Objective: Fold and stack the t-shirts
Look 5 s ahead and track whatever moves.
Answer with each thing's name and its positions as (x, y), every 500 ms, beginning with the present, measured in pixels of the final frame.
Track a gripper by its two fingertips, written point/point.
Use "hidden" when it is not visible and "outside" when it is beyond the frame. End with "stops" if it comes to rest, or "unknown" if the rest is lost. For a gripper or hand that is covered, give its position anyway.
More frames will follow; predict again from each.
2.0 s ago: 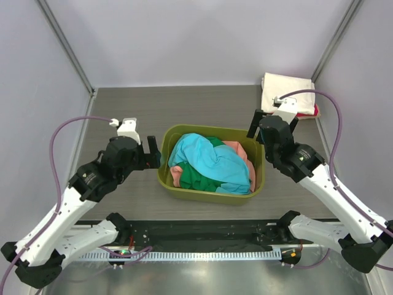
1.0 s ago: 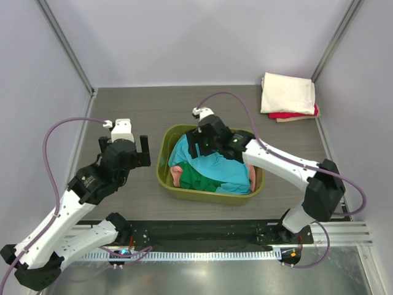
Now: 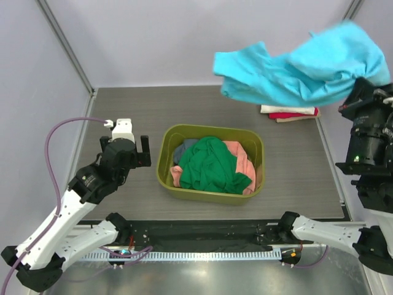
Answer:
turquoise t-shirt: (307, 69) (306, 186) stops
olive green laundry bin: (211, 164) (211, 164) (211, 164) (197, 159) (167, 135) (135, 104) (128, 96) (128, 96) (106, 95) stops
robot's left gripper: (121, 151)/(147, 150) (129, 152)/(154, 152) (129, 152)/(153, 152) (126, 151)/(151, 151) (123, 151)/(148, 149) (116, 150)/(141, 147) (135, 147)/(158, 146) (181, 103)/(201, 102) (148, 102)/(168, 97) (121, 136)/(145, 131) (116, 144)/(139, 139)
robot's right gripper: (355, 75)/(355, 75) (290, 104)/(320, 115) (253, 137)/(277, 143) (244, 150)/(246, 151) (204, 115)/(206, 116) (161, 86)/(171, 93) (200, 73)/(215, 78) (243, 114)/(262, 118) (246, 144)/(267, 149) (253, 145)/(264, 147) (246, 147)/(246, 147)

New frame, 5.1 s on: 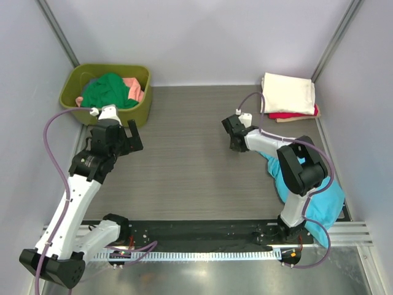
turquoise t-shirt: (306, 187) (306, 187) (306, 187) (292, 179) (219, 142) (186, 145) (189, 150) (191, 150) stops
robot's left gripper: (115, 144)/(139, 139) (116, 144)/(140, 139) (117, 145)/(140, 139) (117, 145)/(140, 139) (115, 144)/(139, 139) (116, 145)/(140, 139) (138, 147)/(160, 143) (95, 150)/(119, 140) (85, 153)/(109, 140) stops
robot's right gripper: (239, 147)/(242, 148) (251, 143)/(267, 147) (256, 150)/(268, 153) (248, 148)/(249, 148) (226, 67)/(226, 67) (260, 164)/(261, 164) (261, 162)/(273, 167) (178, 134)/(194, 132) (134, 148)/(147, 141) (138, 154)/(152, 147) (147, 157)/(149, 156)

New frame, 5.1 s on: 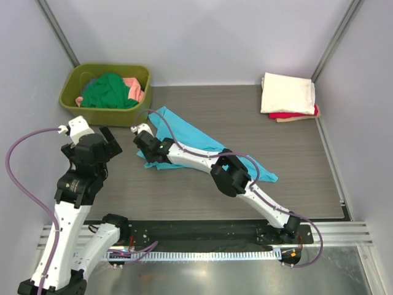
turquoise t-shirt: (193, 151) (217, 151) (232, 147) (230, 149) (232, 149) (223, 145) (211, 142) (216, 156) (201, 175) stops
robot's left gripper: (87, 153)/(111, 140) (94, 151)/(117, 140) (142, 148)/(162, 142) (179, 155)/(192, 152) (199, 157)/(200, 156) (168, 111)/(169, 111) (92, 112)/(92, 112) (129, 82)/(137, 78) (129, 134)/(149, 124) (139, 150)/(153, 143) (146, 132)/(158, 125)
robot's right gripper: (152, 158)/(152, 158) (230, 117)/(230, 117) (260, 162)/(260, 163) (261, 161)/(261, 161) (261, 161)/(262, 161) (288, 124)/(289, 124) (356, 108)/(356, 108) (278, 55)/(292, 61) (249, 116)/(272, 119) (238, 146)/(258, 150) (237, 144)/(257, 149)

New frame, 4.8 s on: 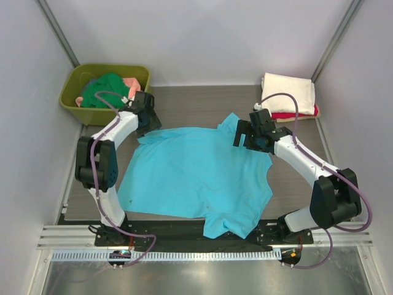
turquoise t-shirt: (200, 174) (200, 174) (200, 174) (200, 174) (201, 170) (200, 167) (209, 150) (212, 144) stops
robot's left gripper: (145, 135)/(157, 128) (151, 124)/(162, 118) (153, 122)/(166, 116) (153, 140)/(166, 136) (165, 120)/(177, 116) (150, 136)/(168, 132) (138, 159)/(156, 152) (139, 169)/(155, 162) (140, 183)/(155, 175) stops
robot's right gripper: (235, 144)/(255, 148) (237, 145)/(257, 149) (239, 144)/(259, 148) (238, 144)/(258, 148) (240, 147)/(260, 151) (238, 148)/(257, 152) (230, 108)/(247, 113) (240, 107)/(259, 112) (256, 172)/(272, 186) (251, 179)/(264, 192) (255, 190)/(255, 190)

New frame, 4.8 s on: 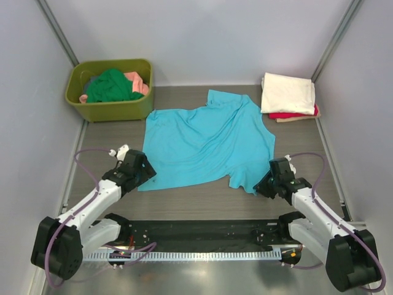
turquoise t-shirt: (212, 144) (212, 144) (212, 143) (212, 144) (211, 140) (211, 136) (211, 134) (211, 134) (211, 134) (211, 134) (210, 137)
robot's left gripper: (138, 181)/(152, 172) (140, 185)/(153, 177) (148, 181)/(148, 181) (145, 175)/(145, 175) (145, 165)/(145, 165) (142, 149)/(142, 149) (138, 141)/(152, 130) (138, 173)/(151, 162) (140, 165)/(151, 155) (146, 156)/(146, 156) (136, 145)/(136, 145)
robot's right gripper: (254, 188)/(256, 189) (257, 186)/(257, 186) (259, 183)/(259, 183) (269, 175)/(269, 175) (269, 160)/(269, 160) (264, 132)/(264, 132) (248, 107)/(264, 115) (268, 149)/(281, 159) (267, 152)/(277, 161) (273, 155)/(273, 155) (280, 139)/(280, 139)

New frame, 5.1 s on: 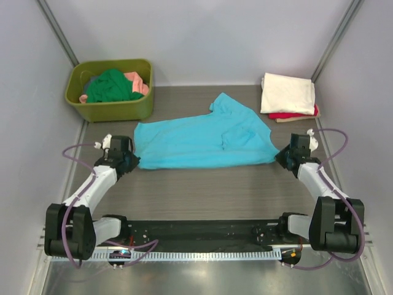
turquoise t-shirt: (210, 138) (209, 150) (208, 159) stops
robot's left gripper: (136, 162)/(136, 162) (132, 172)/(132, 172) (125, 184)/(137, 168) (117, 162)/(134, 149) (111, 158)/(131, 148) (112, 159)/(132, 149) (113, 159)/(131, 149) (124, 150)/(137, 141) (129, 142)/(138, 135) (133, 141)/(138, 138) (137, 142)/(137, 142)
robot's right gripper: (277, 158)/(277, 158) (280, 166)/(280, 167) (273, 167)/(281, 182) (246, 135)/(259, 145) (226, 91)/(240, 94) (225, 108)/(233, 108) (230, 110)/(230, 110) (233, 111)/(233, 111) (232, 124)/(232, 124) (233, 120)/(234, 120) (239, 120)/(239, 120)

